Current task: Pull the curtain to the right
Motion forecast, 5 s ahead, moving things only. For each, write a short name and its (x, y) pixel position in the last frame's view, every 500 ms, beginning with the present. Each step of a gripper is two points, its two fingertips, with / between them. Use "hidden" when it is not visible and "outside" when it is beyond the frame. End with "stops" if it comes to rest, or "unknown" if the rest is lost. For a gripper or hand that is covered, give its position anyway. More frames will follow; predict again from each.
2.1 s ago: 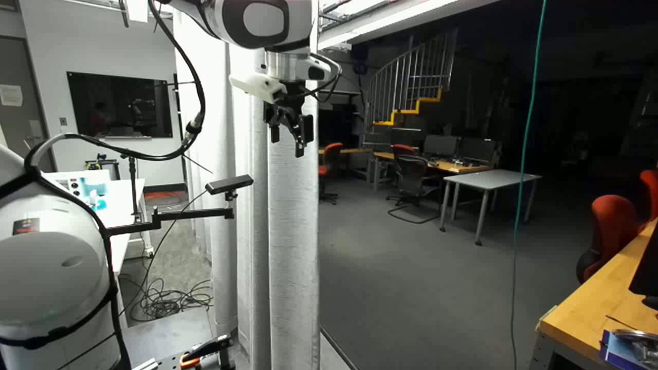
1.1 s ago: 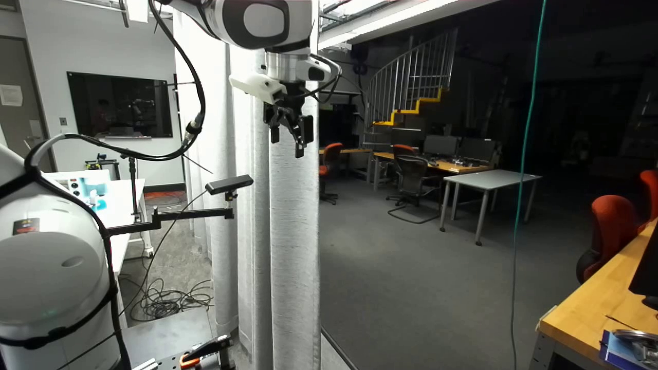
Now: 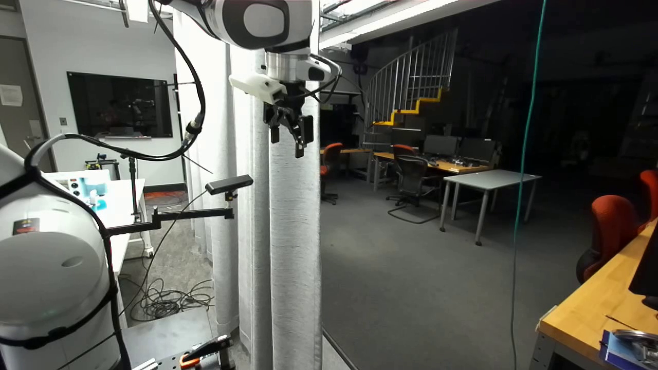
gripper: (299, 156)/(277, 143) (299, 156)/(277, 143) (301, 165)/(278, 152) (319, 193)/(292, 180) (317, 205)/(288, 192) (322, 190)/(292, 181) (337, 187)/(308, 183) (326, 179)/(299, 178) (318, 180)/(302, 179) (313, 183)/(312, 183) (324, 188)/(323, 188)

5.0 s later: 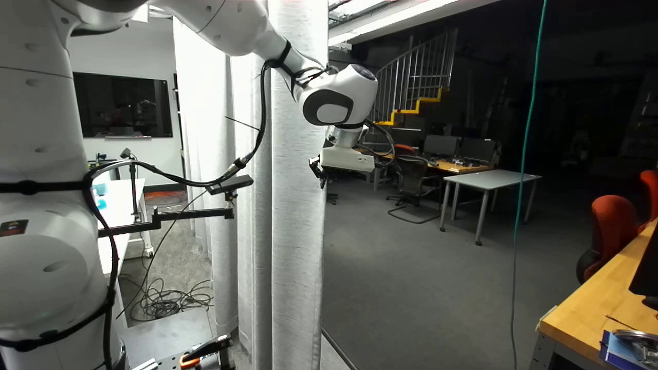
light grey curtain: (264, 172) (284, 175) (311, 178) (351, 180) (413, 180) (435, 181) (419, 180) (398, 180) (403, 180) (426, 181) (418, 181)
gripper: (324, 188)/(323, 188) (369, 191)/(368, 191) (425, 190)/(424, 190) (498, 203)/(497, 203) (622, 217)/(619, 216) outside outside (577, 244)/(574, 243) (606, 258)/(604, 257) outside (624, 274)/(621, 273)

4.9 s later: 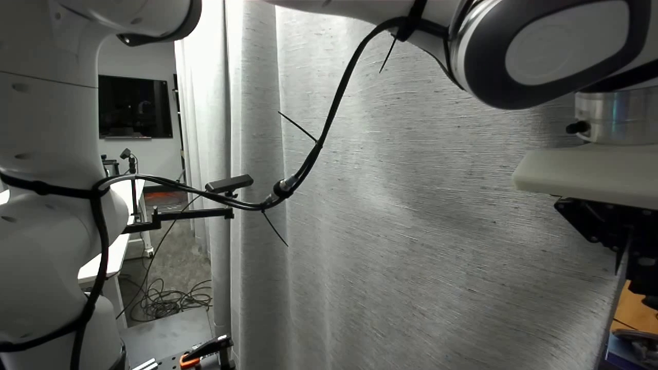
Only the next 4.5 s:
light grey curtain: (417, 181) (421, 181) (432, 181) (423, 181) (383, 179) (357, 177) (332, 176) (314, 175) (316, 176) (324, 177)
gripper: (632, 277)/(629, 276) (654, 282)/(651, 281) outside outside (555, 264)/(552, 264) (480, 253)/(479, 252) (428, 241)/(427, 241) (411, 249)/(398, 239) (413, 254)/(383, 232) (385, 249)/(357, 224)

